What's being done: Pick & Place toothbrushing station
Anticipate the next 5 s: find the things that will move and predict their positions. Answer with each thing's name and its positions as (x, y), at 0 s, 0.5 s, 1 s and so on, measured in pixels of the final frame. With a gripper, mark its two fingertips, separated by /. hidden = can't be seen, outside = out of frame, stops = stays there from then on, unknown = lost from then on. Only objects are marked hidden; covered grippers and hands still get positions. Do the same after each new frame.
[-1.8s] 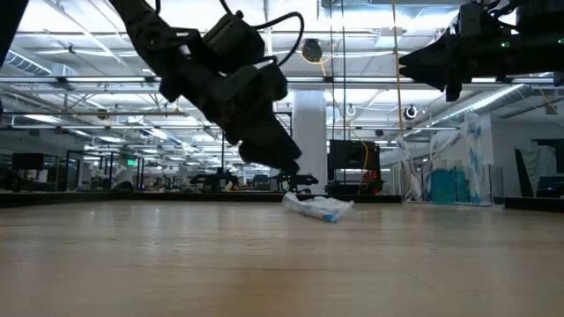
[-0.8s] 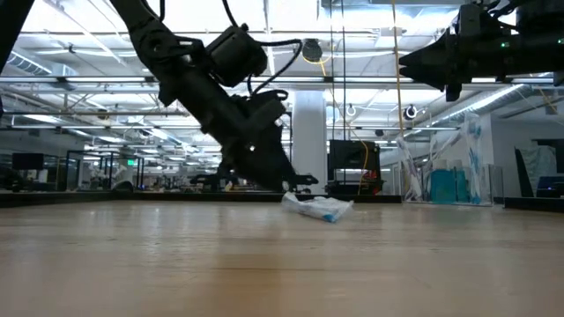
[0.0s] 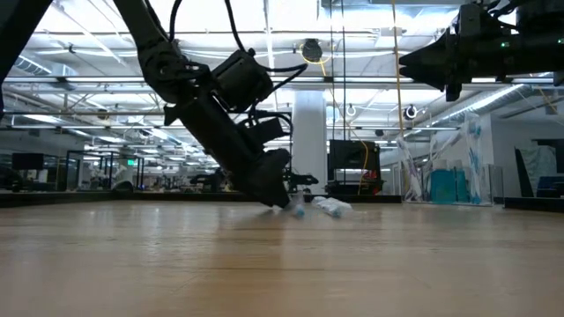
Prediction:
wrapped blue toothbrush: (295, 207) (289, 206) (286, 206) (285, 207) (285, 207) (248, 205) (268, 121) (292, 82) (301, 69) (300, 72) (300, 76)
robot's left gripper: (269, 208)/(283, 213) (268, 187)/(284, 186) (276, 186)/(295, 181) (270, 205)/(289, 204) (273, 209)/(290, 209) (283, 209)/(285, 208) (301, 110)/(301, 110) (322, 31)/(322, 31) (326, 33)/(326, 33) (325, 43)/(325, 43) (325, 45)/(325, 45)
robot's right gripper: (401, 61)/(401, 70) (400, 62)/(401, 71) (400, 60)/(401, 69) (400, 60)/(401, 69) (400, 60)/(401, 69) (400, 61)/(401, 70) (400, 62)/(400, 71) (392, 71)/(393, 79) (366, 72)/(366, 81) (323, 47)/(321, 66) (305, 55)/(305, 68)

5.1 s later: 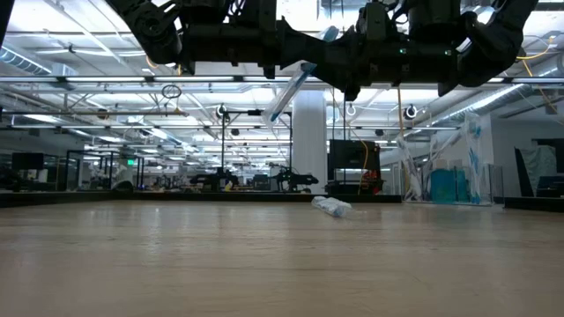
wrapped blue toothbrush: (300, 77) (300, 75) (347, 84) (394, 94) (436, 104) (460, 121) (475, 135) (476, 147) (476, 157) stops
robot's left gripper: (325, 45)/(325, 45) (325, 46)/(325, 46) (327, 44)/(329, 37) (326, 52)/(330, 39) (326, 56)/(330, 43) stops
robot's right gripper: (305, 55)/(305, 66) (305, 59)/(305, 63) (307, 69)/(307, 71) (364, 80)/(365, 81) (432, 102)/(434, 103) (454, 94)/(455, 94) (479, 106)/(481, 106) (478, 124)/(480, 124) (473, 136)/(477, 137) (469, 132)/(485, 134) (452, 103)/(467, 102)

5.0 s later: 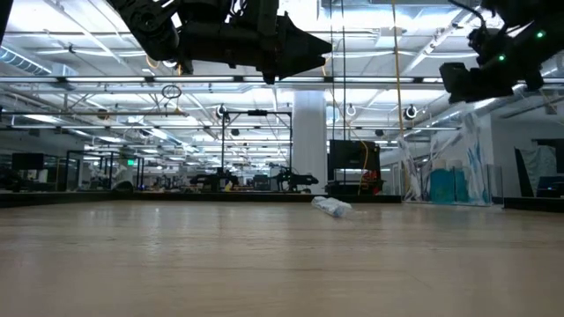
wrapped blue toothbrush: (331, 207) (331, 207) (331, 207) (331, 207) (331, 207) (332, 207) (333, 207) (344, 206) (349, 186) (343, 137) (323, 68)
robot's left gripper: (325, 60)/(330, 48) (325, 63)/(329, 52) (323, 74)/(328, 61) (331, 164)/(344, 152) (340, 182)/(356, 172) (326, 196)/(344, 185) (318, 209)/(340, 206) (311, 225)/(329, 228) (312, 218)/(313, 219) (318, 135)/(319, 135) (306, 92)/(306, 91)
robot's right gripper: (452, 103)/(467, 102) (427, 79)/(438, 81) (395, 22)/(390, 38) outside/(397, 13) outside/(397, 15) outside/(397, 15) outside/(397, 14) outside/(396, 14) outside/(397, 15) (399, 20)/(394, 34) (395, 43)/(395, 54)

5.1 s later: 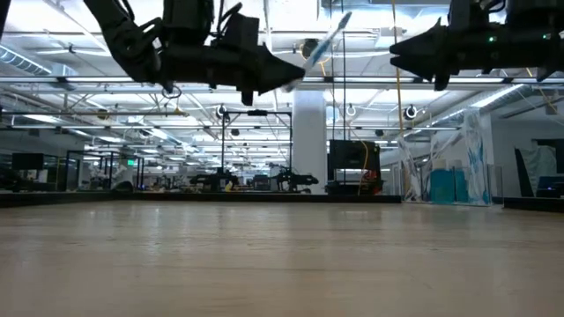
wrapped blue toothbrush: (476, 158) (477, 158) (486, 158) (493, 160) stops
wrapped blue toothbrush: (317, 53) (345, 54) (365, 48) (360, 56) (368, 49) (367, 53) (368, 57) (371, 66) (403, 90) (447, 95) (473, 122)
robot's left gripper: (305, 76)/(305, 75) (327, 78)/(328, 77) (351, 78)/(352, 77) (347, 84)/(348, 82) (353, 79)/(353, 78) (352, 84)/(353, 83) (352, 85)/(353, 84) (348, 67)/(351, 57) (313, 64)/(317, 53) (308, 96)/(313, 89) (309, 98)/(314, 91)
robot's right gripper: (392, 48)/(393, 59) (378, 40)/(377, 52) (376, 33)/(374, 46) (380, 25)/(375, 39) (378, 25)/(374, 39) (371, 24)/(368, 37) (374, 25)/(373, 27) (374, 30)/(374, 31) (396, 55)/(396, 56) (437, 66)/(438, 66) (466, 93)/(467, 93)

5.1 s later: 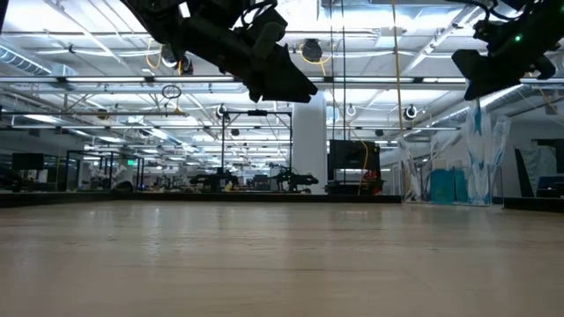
wrapped blue toothbrush: (478, 129) (471, 121) (485, 138) (485, 157) stops
robot's left gripper: (309, 100)/(314, 93) (309, 102)/(314, 95) (309, 102)/(314, 95) (309, 102)/(314, 95) (309, 102)/(314, 95) (309, 102)/(314, 95) (308, 105)/(313, 97) (258, 38)/(257, 28) (164, 29)/(160, 17) (142, 77)/(139, 68) (148, 87)/(146, 78)
robot's right gripper: (468, 97)/(469, 97) (463, 86)/(464, 86) (475, 106)/(476, 106) (476, 129)/(478, 129) (472, 129)/(482, 128) (455, 109)/(471, 108) (456, 64)/(474, 62) (455, 41)/(472, 42) (447, 21)/(457, 26) (457, 11)/(465, 19) (457, 27)/(464, 36)

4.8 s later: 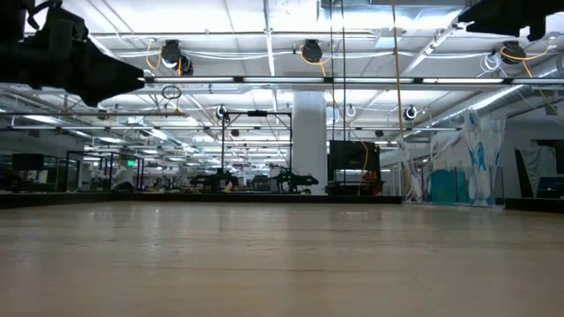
robot's left gripper: (146, 85)/(144, 76) (146, 82)/(137, 72) (147, 84)/(140, 74) (147, 84)/(140, 74) (147, 84)/(140, 74) (147, 84)/(140, 74) (147, 84)/(140, 74) (150, 74)/(148, 63) stops
robot's right gripper: (459, 17)/(467, 26) (453, 23)/(457, 34) (463, 1)/(456, 18) (455, 9)/(448, 25) (450, 12)/(443, 25) (446, 56)/(442, 64) (451, 90)/(442, 95) (454, 84)/(444, 91) stops

